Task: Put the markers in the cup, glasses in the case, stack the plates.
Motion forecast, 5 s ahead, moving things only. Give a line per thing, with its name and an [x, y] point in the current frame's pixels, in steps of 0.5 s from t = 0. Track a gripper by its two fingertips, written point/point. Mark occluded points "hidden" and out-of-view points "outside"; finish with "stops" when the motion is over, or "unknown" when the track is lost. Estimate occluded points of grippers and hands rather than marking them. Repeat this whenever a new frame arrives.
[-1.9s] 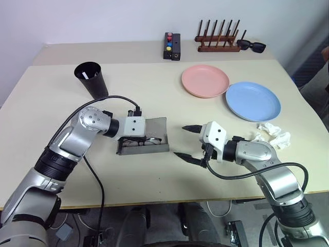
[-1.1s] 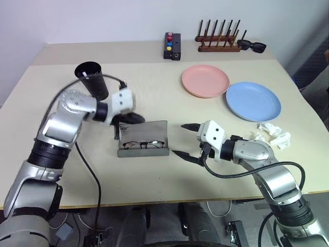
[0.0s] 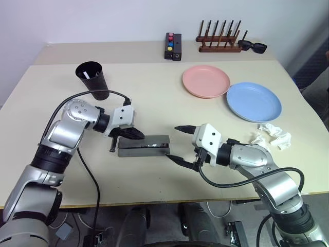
pink plate: [206, 82] [206, 82] [206, 82] [206, 82] [206, 82] [206, 82] [204, 82] [206, 77] [200, 77] [200, 109] [207, 130]
blue plate: [253, 102] [253, 102] [253, 102] [253, 102] [253, 102] [253, 102] [251, 102] [254, 104] [258, 107] [260, 109] [264, 110]
small crumpled white tissue: [259, 141] [259, 141] [259, 141] hidden hidden [259, 141] [257, 141] [256, 141] [256, 141] hidden [263, 146]
large crumpled white tissue: [276, 135] [276, 135] [276, 135] [276, 135] [276, 135] [276, 135] hidden hidden [275, 136] hidden [283, 143]
left gripper: [144, 136]/[144, 138] [147, 143]/[146, 145] [149, 146]/[149, 149] [141, 135]/[141, 137] [124, 113]/[124, 115] [125, 123]/[125, 125] [131, 123]/[131, 125] [133, 123]/[133, 125] [134, 123]/[134, 125] [138, 123]/[137, 125] [148, 123]/[147, 125]
right gripper: [174, 128]/[165, 154] [174, 128]/[165, 153] [174, 127]/[165, 153] [179, 122]/[171, 147] [189, 113]/[180, 136] [205, 98]/[195, 114] [209, 95]/[203, 103] [209, 95]/[207, 99] [204, 99]/[204, 102] [211, 130]/[211, 133] [232, 127]/[229, 138]

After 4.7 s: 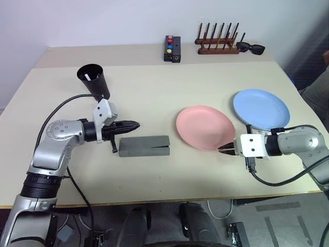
blue plate: [261, 110] [266, 111] [266, 111] [246, 114] [213, 126] [211, 129] stops
small crumpled white tissue: hidden [263, 146] [263, 146] [263, 146] hidden [263, 146] [263, 146] [260, 142] [226, 118] [204, 132] [203, 132]
left gripper: [140, 124]/[139, 126] [153, 122]/[153, 124] [176, 136]/[175, 138] [167, 131]/[167, 133] [157, 121]/[157, 123] [164, 125]/[163, 127] [177, 135]/[177, 137] [180, 134]/[180, 136] [170, 121]/[170, 123] [170, 121]/[170, 123] [175, 121]/[174, 123]
right gripper: [218, 148]/[218, 151] [242, 113]/[236, 129] [251, 121]/[247, 127] [237, 126]/[234, 130] [210, 140]/[208, 147] [227, 141]/[223, 154] [273, 137]/[262, 152] [264, 145]/[262, 148] [232, 120]/[230, 123] [273, 122]/[260, 134] [284, 131]/[275, 137]

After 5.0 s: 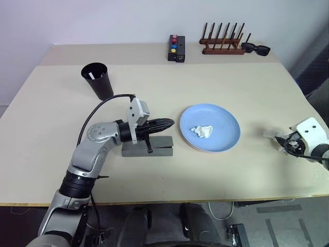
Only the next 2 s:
large crumpled white tissue: [280, 140] [281, 139] [254, 115] [213, 126] [212, 126]
left gripper: [175, 121]/[174, 123] [174, 122]/[173, 124] [173, 122]/[173, 124] [168, 119]/[168, 121] [147, 114]/[146, 116]
right gripper: [284, 131]/[275, 137] [282, 134]/[280, 137] [255, 108]/[251, 111] [223, 114]/[215, 122] [250, 116]/[239, 128]

